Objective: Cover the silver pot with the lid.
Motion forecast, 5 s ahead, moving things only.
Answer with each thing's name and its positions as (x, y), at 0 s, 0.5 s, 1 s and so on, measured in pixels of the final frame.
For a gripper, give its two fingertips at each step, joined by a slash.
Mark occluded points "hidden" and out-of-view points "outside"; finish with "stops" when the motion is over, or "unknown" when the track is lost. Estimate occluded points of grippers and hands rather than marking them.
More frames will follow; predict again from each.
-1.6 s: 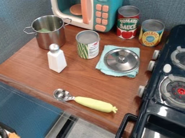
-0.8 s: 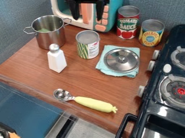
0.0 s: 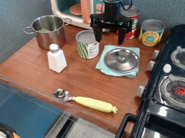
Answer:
silver pot lid: (122, 60) (122, 60) (122, 60) (122, 60) (122, 60) (121, 60) (119, 60) (118, 59) (123, 51) (132, 37) (113, 10)
light turquoise folded cloth: (119, 61) (119, 61) (119, 61) (119, 61) (119, 61) (118, 61) (117, 60) (115, 60) stops
black robot gripper: (98, 41)/(120, 44) (106, 45)/(127, 47) (113, 48)/(134, 50) (110, 52)/(131, 55) (107, 56)/(128, 59) (107, 59)/(125, 61) (110, 60)/(123, 61) (114, 60)/(122, 60) (119, 53)/(127, 52) (129, 42)/(136, 41) (107, 14)/(115, 12)

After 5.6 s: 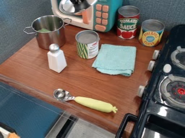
silver pot lid: (79, 1) (62, 0) (48, 1) (46, 10) (49, 16) (52, 20) (52, 22) stops
black robot gripper: (75, 3)/(82, 2) (58, 1)/(65, 0) (45, 2)/(51, 1) (43, 11)/(50, 10) (46, 17)/(53, 16) (48, 21)/(56, 20) (44, 20)/(61, 17) (48, 23)/(58, 21) (49, 23)/(57, 22) stops

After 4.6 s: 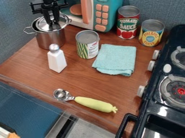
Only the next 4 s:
silver pot lid: (52, 22) (52, 23) (49, 23) (46, 24) (45, 24) stops
black robot gripper: (49, 24)/(57, 23) (49, 24)/(56, 23) (46, 25)/(54, 23) (43, 25)/(51, 24) (42, 25)/(50, 24) (41, 25)/(49, 24) (39, 25)/(51, 23) (37, 19)/(55, 15) outside

